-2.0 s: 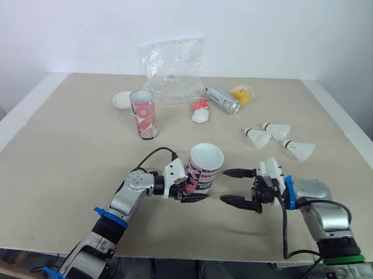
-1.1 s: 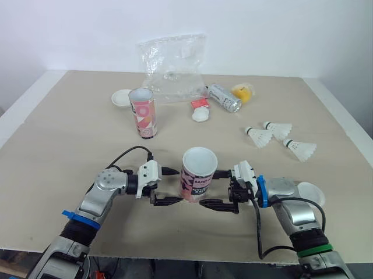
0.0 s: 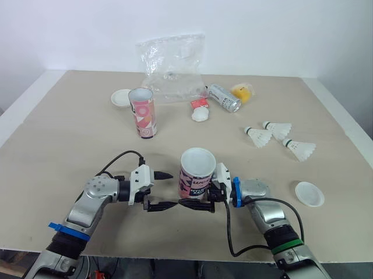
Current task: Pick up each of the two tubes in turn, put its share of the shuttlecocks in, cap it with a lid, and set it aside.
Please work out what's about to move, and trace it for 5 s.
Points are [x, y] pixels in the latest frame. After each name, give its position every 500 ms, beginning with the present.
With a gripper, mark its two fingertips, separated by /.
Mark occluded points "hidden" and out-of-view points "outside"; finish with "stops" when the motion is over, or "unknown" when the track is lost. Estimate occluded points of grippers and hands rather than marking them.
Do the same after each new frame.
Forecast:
pink and navy capped tube: [196, 175] [194, 176] [284, 164] [356, 156] [359, 169] [358, 172] [356, 176] [356, 179] [357, 181] stops
left gripper: [178, 203]/[174, 177] [178, 202]/[174, 176] [186, 207]/[182, 179] [192, 210]/[189, 181] [192, 208]/[189, 179] [193, 207]/[190, 178] [195, 206]/[192, 177] [190, 194]/[185, 168] [178, 165]/[165, 147] [165, 144]/[147, 134] [159, 134]/[138, 129]
right gripper: [178, 201]/[185, 176] [178, 200]/[184, 178] [258, 176]/[273, 164] [324, 159]/[345, 155] [332, 173]/[353, 171] [330, 182]/[356, 182] [328, 192]/[359, 194] [303, 192]/[331, 190] [245, 180]/[257, 165] [205, 168]/[210, 145] [197, 160]/[205, 139]

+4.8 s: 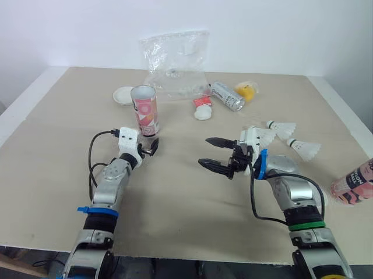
pink patterned tube: [146, 112] [148, 109] [147, 109] [148, 112] [153, 121] [177, 149] [192, 167] [194, 168] [195, 168] [197, 168] [198, 167]
left gripper: [158, 138]/[138, 133] [160, 129]/[140, 124] [161, 126]/[141, 122] [161, 129]/[142, 125] [163, 140]/[147, 132] [175, 171]/[167, 158] [182, 191]/[180, 173] [184, 194]/[181, 175] [185, 195]/[182, 176] [186, 194]/[183, 175] [188, 194]/[184, 175]
right gripper: [198, 161]/[205, 139] [197, 159]/[206, 138] [196, 160]/[205, 139] [196, 164]/[205, 142] [198, 169]/[208, 147] [208, 180]/[219, 155] [220, 177]/[233, 155] [236, 155]/[254, 143] [249, 137]/[270, 133] [248, 134]/[266, 130] [248, 130]/[262, 126]

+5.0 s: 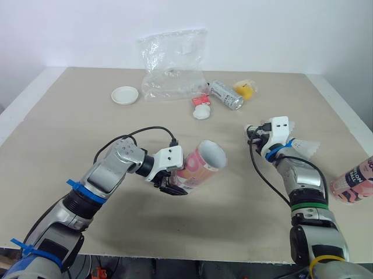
white shuttlecock: [260, 134] [251, 124] [235, 132] [217, 146] [210, 152] [208, 155] [207, 158] stops
right gripper: [248, 130]/[262, 126] [239, 131]/[248, 125] [225, 144]/[232, 135] [215, 159]/[215, 140] [229, 161]/[231, 140] [256, 157]/[267, 144] [282, 154]/[304, 147] [289, 151]/[314, 148] [286, 149]/[309, 147] [289, 147]/[306, 145] [291, 145]/[303, 144]

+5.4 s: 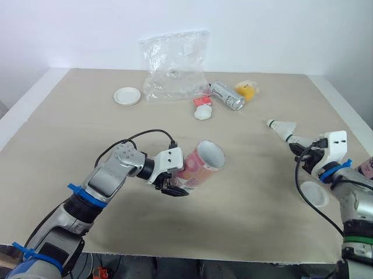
white shuttlecock: [301, 143] [300, 126] [237, 142] [225, 149] [213, 155] [213, 155] [212, 155] stops
white shuttlecock: [282, 128] [282, 128] [284, 129] [284, 129] [284, 129] [284, 129] [283, 129] [283, 129] [282, 128] [277, 127] [272, 120]
right gripper: [289, 144]/[299, 142] [287, 132]/[294, 130] [232, 155]/[237, 146] [231, 141]/[237, 116] [230, 127]/[238, 86] [268, 127]/[290, 124] [271, 127]/[290, 126] [265, 127]/[284, 125] [259, 127]/[279, 123] [262, 125]/[276, 122] [264, 121]/[273, 118]

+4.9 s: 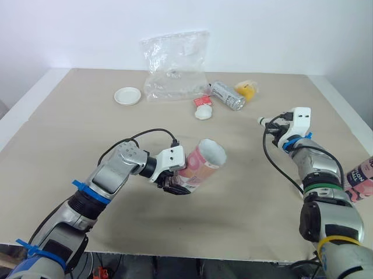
pink and navy capped tube: [357, 182] [357, 182] [357, 182] [357, 182] [357, 182] [357, 182] [357, 182] [357, 182] hidden [358, 183] [363, 189]
pink patterned tube: [201, 166] [198, 164] [200, 163] [200, 163] [201, 164] [202, 164] [203, 164] [201, 163] [199, 161] [197, 157] [203, 160]
white shuttlecock: [274, 126] [266, 96] [229, 131] [213, 149] [214, 152] [213, 154] [211, 156] hidden [204, 153] [200, 144] [205, 149]
white round lid: [314, 194] [314, 194] [314, 194] [314, 194] [314, 194] [314, 194] [314, 194] [314, 194] [314, 194] [318, 196] [322, 199]
left gripper: [191, 192]/[188, 174] [190, 191]/[186, 173] [191, 191]/[188, 172] [191, 191]/[188, 172] [191, 190]/[188, 172] [191, 189]/[188, 171] [191, 189]/[188, 171] [192, 189]/[188, 171] [193, 187]/[189, 169] [200, 183]/[194, 166] [208, 185]/[201, 168]
right gripper: [265, 124]/[274, 122] [261, 106]/[269, 103] [230, 145]/[238, 137] [227, 156]/[224, 142] [225, 151]/[222, 133] [218, 152]/[216, 137] [206, 159]/[206, 156] [200, 162]/[199, 159] [205, 149]/[203, 145] [232, 125]/[232, 121] [266, 161]/[270, 157]

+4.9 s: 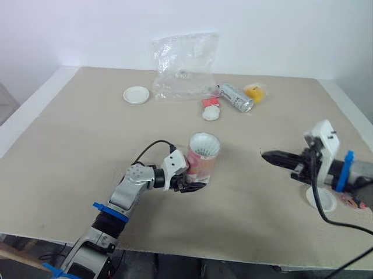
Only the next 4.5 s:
pink patterned tube: [202, 159] [207, 165] [211, 169] [212, 169] [212, 168] [213, 168] stops
white shuttlecock: [205, 148] [209, 153] [213, 157] [214, 156] [214, 156] hidden hidden hidden hidden hidden
white round lid: [322, 199] [322, 199] [320, 196] [309, 184] [299, 172] [280, 164] [255, 158] [231, 152] [220, 150] [219, 150]
left gripper: [207, 184]/[200, 167] [212, 190]/[205, 173] [216, 195]/[209, 177] stops
right gripper: [261, 155]/[263, 153] [285, 186]/[295, 175] [303, 208]/[318, 192] [298, 196]/[307, 184] [292, 183]/[297, 177] [278, 176]/[280, 171] [259, 171]/[259, 167] [239, 167]/[238, 163] [233, 167]/[227, 159] [233, 161]/[224, 143]

